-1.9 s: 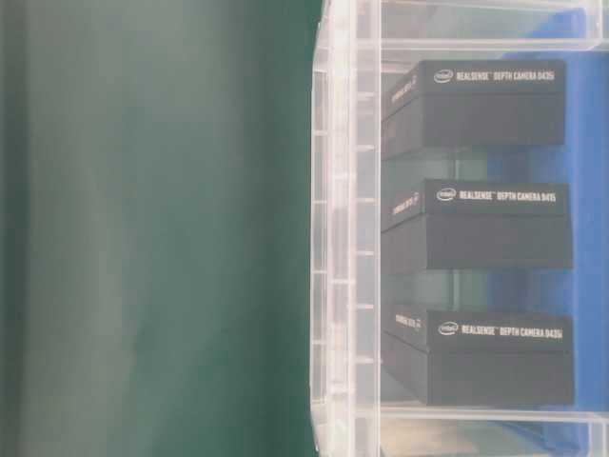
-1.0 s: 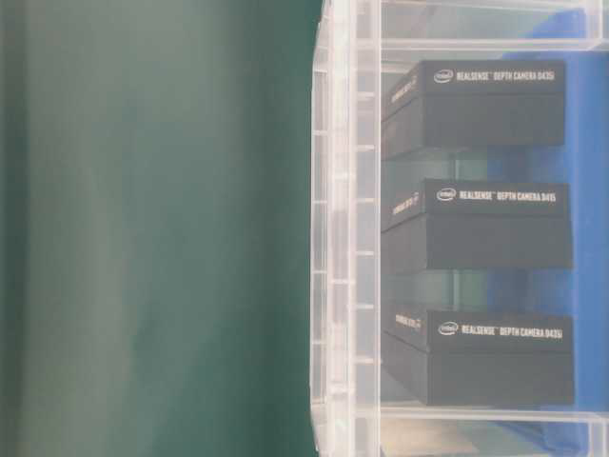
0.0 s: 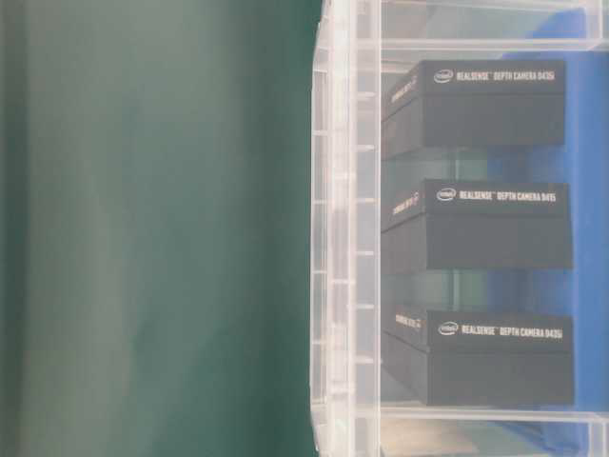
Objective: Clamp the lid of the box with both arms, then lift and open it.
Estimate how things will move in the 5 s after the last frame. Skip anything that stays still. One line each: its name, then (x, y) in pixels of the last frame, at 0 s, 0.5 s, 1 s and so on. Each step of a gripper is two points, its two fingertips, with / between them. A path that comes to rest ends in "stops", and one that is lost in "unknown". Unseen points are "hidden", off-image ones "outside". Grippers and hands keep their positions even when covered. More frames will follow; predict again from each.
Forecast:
clear plastic lid: (341, 228) (341, 228) (341, 228) (341, 228) (341, 228) (341, 228) (341, 228) (341, 228) (341, 228) (341, 228) (328, 228)
right gripper: outside outside outside outside outside outside outside (325, 1)/(325, 0) (325, 2)/(325, 0) (325, 3)/(325, 0) (312, 3)/(312, 0)

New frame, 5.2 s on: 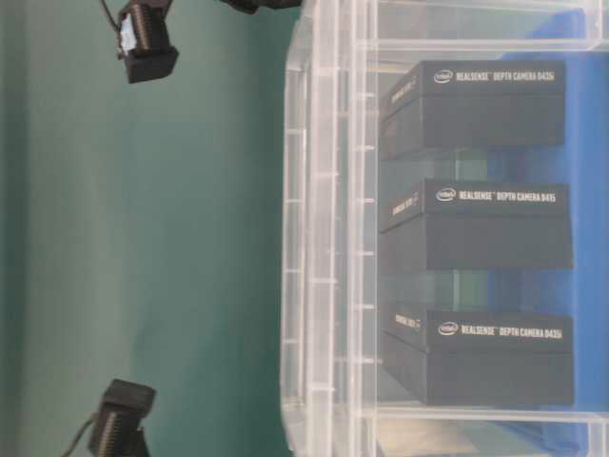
clear plastic lid: (321, 228) (275, 228) (254, 228) (245, 228) (228, 228) (218, 228) (217, 228) (267, 228) (440, 228) (596, 228) hidden
right gripper: (304, 3)/(304, 0) (277, 1)/(277, 0) (248, 1)/(248, 0) outside outside outside outside outside outside outside outside

